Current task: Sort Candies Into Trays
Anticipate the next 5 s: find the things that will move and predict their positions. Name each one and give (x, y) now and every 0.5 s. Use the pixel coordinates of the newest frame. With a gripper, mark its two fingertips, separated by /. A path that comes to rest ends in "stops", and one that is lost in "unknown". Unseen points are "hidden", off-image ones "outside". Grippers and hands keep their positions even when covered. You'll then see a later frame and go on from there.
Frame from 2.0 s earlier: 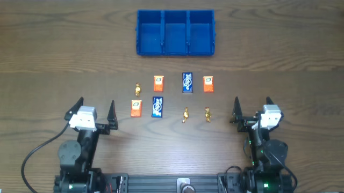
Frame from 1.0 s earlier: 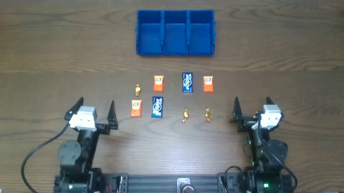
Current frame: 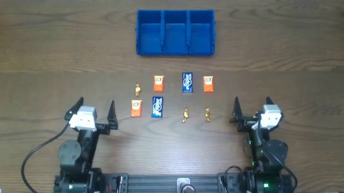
orange Tic Tac box: (137, 108) (137, 108) (137, 108) (137, 108) hidden hidden hidden hidden (137, 107) hidden (147, 32)
robot's left gripper: (87, 94)/(116, 100) (87, 95)/(116, 100) (94, 103)/(121, 109) (122, 102)/(146, 105) (125, 104)/(149, 105) (127, 105)/(150, 107) (132, 106)/(149, 107) (135, 106)/(144, 107) (139, 97)/(147, 97) (150, 25)/(160, 24) (145, 27)/(154, 26)

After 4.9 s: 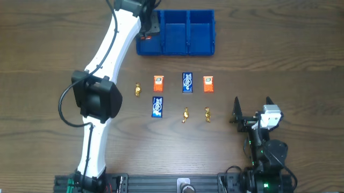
orange Tic Tac box: (146, 32) (148, 32) (151, 39) stops
orange Tic Tac box: (159, 84) (159, 84) (159, 84) (159, 84) (159, 84) hidden hidden hidden hidden hidden (150, 45)
robot's left gripper: (146, 27)/(154, 26) (148, 27)/(156, 26) (141, 29)/(164, 29) (161, 64)/(184, 67) (153, 81)/(173, 82) (155, 84)/(171, 85) (159, 84)/(168, 84) (159, 83)/(167, 84) (143, 18)/(153, 17) (148, 29)/(157, 29) (142, 31)/(163, 30)

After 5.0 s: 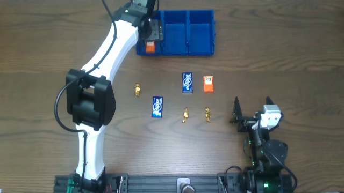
orange Tic Tac box: (209, 84) (209, 84) (209, 84) (209, 84) (209, 84) (209, 84) (209, 84) hidden hidden hidden (150, 43)
robot's left gripper: (142, 31)/(163, 30) (194, 44)/(218, 47) (207, 81)/(228, 83) (206, 84)/(225, 85) (205, 84)/(220, 84) (206, 84)/(219, 84) (209, 84)/(217, 84) (187, 33)/(197, 32) (149, 21)/(159, 20) (146, 28)/(154, 27) (148, 28)/(157, 28)

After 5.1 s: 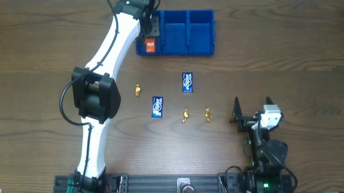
robot's left gripper: (147, 28)/(158, 28) (136, 12)/(163, 12) (70, 47)/(106, 49) (77, 89)/(107, 92) (86, 96)/(114, 98) stops
robot's right gripper: (237, 98)/(266, 97) (237, 98)/(266, 97) (237, 98)/(266, 97) (237, 98)/(266, 97) (237, 98)/(266, 97) (237, 98)/(266, 97) (238, 97)/(267, 97) (231, 95)/(258, 94) (186, 74)/(206, 69) (146, 99)/(170, 96) (146, 111)/(169, 111)

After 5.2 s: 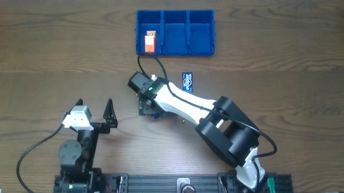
blue Eclipse gum pack: (157, 107) (158, 107) (159, 101) (166, 80) (173, 56) (179, 37) (177, 38) hidden (177, 38) stops
robot's right gripper: (148, 110)/(170, 110) (155, 109)/(164, 109) (159, 106)/(166, 106) (178, 20)/(188, 21) (176, 27)/(184, 27) (172, 29)/(180, 29) (167, 34)/(187, 34) (180, 56)/(201, 55) (178, 82)/(198, 82) (179, 86)/(194, 86) (183, 86)/(190, 86)

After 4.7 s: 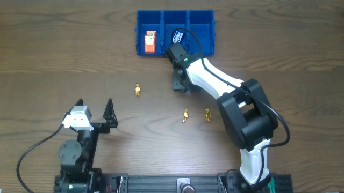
blue Eclipse gum pack: (187, 83) (188, 84) hidden hidden (179, 41) hidden (181, 42) stops
robot's right gripper: (182, 86)/(192, 86) (185, 87)/(191, 87) (170, 17)/(180, 17) (172, 28)/(179, 28) (164, 29)/(188, 30) (152, 44)/(179, 42) (123, 83)/(147, 79) (128, 91)/(149, 88) (135, 91)/(148, 90) (138, 91)/(143, 90) (140, 91)/(144, 90)

